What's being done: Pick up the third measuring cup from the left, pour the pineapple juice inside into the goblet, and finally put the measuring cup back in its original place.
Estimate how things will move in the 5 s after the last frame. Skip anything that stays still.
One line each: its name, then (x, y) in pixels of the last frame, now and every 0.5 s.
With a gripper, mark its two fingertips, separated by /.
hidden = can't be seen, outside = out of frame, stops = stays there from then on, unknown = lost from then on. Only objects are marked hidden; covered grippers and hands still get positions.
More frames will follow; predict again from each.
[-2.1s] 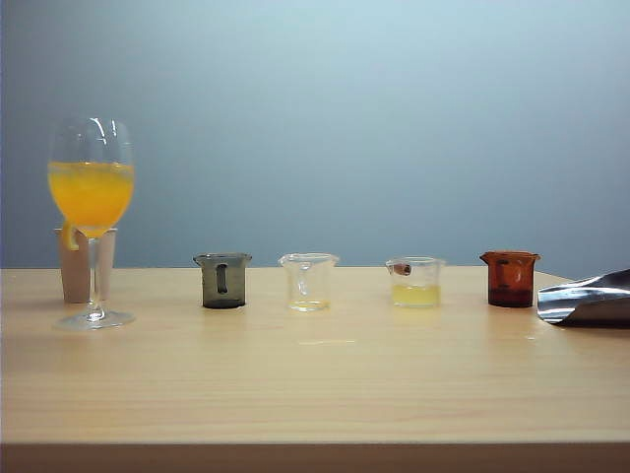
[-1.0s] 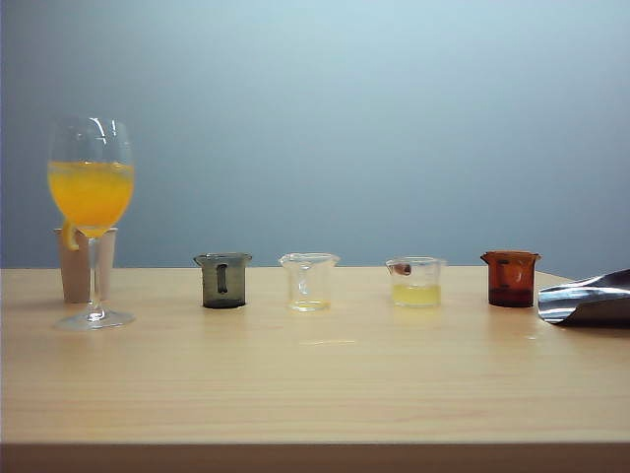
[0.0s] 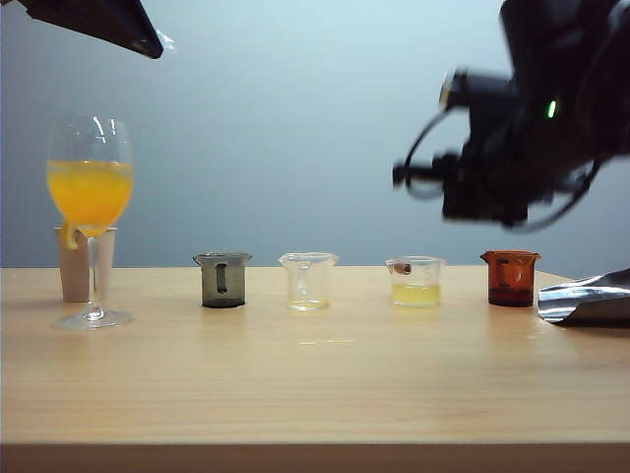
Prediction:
clear measuring cup with wooden handle: (415, 282) (415, 282) (415, 282) (414, 273) (384, 164) (280, 56) (186, 77) (172, 96) (158, 85) (145, 75) (138, 78)
robot's left gripper: (183, 63)/(183, 63) (177, 86)/(177, 86) (170, 101)/(170, 101) (160, 97)/(160, 97) (24, 9)/(24, 9) (19, 61)/(19, 61) (23, 74)/(23, 74) stops
robot's right gripper: (438, 219)/(444, 219) (378, 297)/(443, 298) (377, 293)/(435, 294) (382, 290)/(419, 292) (348, 175)/(383, 182) (232, 45)/(268, 59) (141, 85)/(181, 95) (133, 108)/(173, 112) (119, 98)/(160, 101) (104, 92)/(145, 91) (108, 102)/(143, 87)

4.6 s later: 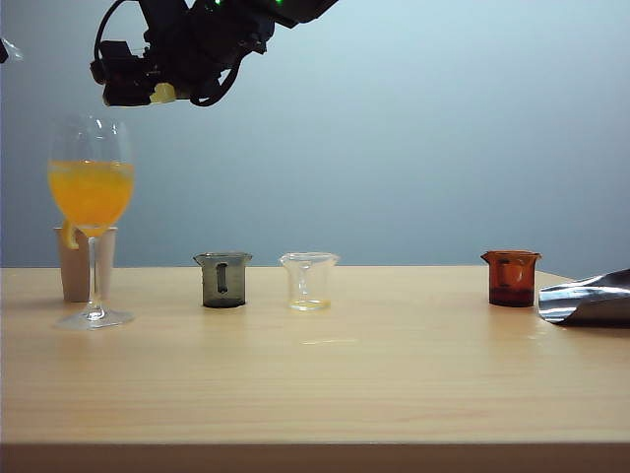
clear measuring cup with wooden handle: (144, 78) (136, 79) (130, 73) (124, 67) (122, 66) (123, 67) (124, 67) (125, 67) (119, 60) (110, 49) (112, 50)
robot's right gripper: (107, 94)/(147, 91) (110, 103)/(143, 86) (115, 93)/(143, 69) (113, 93)/(136, 63) (113, 93)/(133, 59) (115, 94)/(131, 58) (117, 96)/(128, 56) (120, 97)/(126, 55) (120, 88)/(126, 45) (107, 74)/(110, 28) (109, 75)/(108, 27)

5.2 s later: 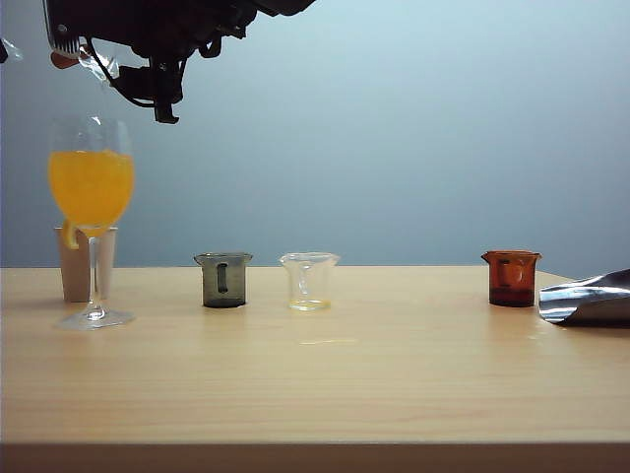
clear measuring cup with wooden handle: (112, 50) (115, 52) (110, 53) (168, 40) (258, 25) (359, 43) (401, 178) (402, 255) (397, 276) (396, 282) (396, 282)
robot's right gripper: (110, 75)/(106, 27) (113, 75)/(103, 26) (106, 78)/(103, 30) (120, 76)/(153, 55) (219, 31)/(257, 29) (335, 21)/(373, 22) (388, 208)/(434, 212) (356, 268)/(396, 270) (374, 286)/(412, 286) (370, 294)/(408, 293) (357, 296)/(415, 296)

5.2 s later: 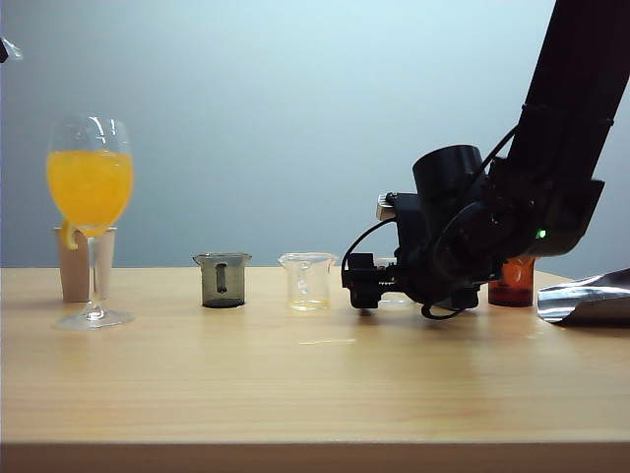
clear measuring cup with wooden handle: (396, 282) (400, 278) (401, 278) (389, 280) (383, 280) (378, 280) stops
robot's left gripper: (23, 74)/(23, 74) (23, 74)/(23, 74) (23, 74)/(23, 74) (23, 74)/(23, 74) (23, 74)/(23, 74) (23, 74)/(23, 74) (24, 73)/(24, 73) outside outside outside outside
robot's right gripper: (357, 296)/(415, 296) (365, 300)/(423, 300) (364, 286)/(421, 288) (355, 285)/(410, 288) (381, 250)/(440, 256) (490, 83)/(492, 83) outside outside outside outside outside

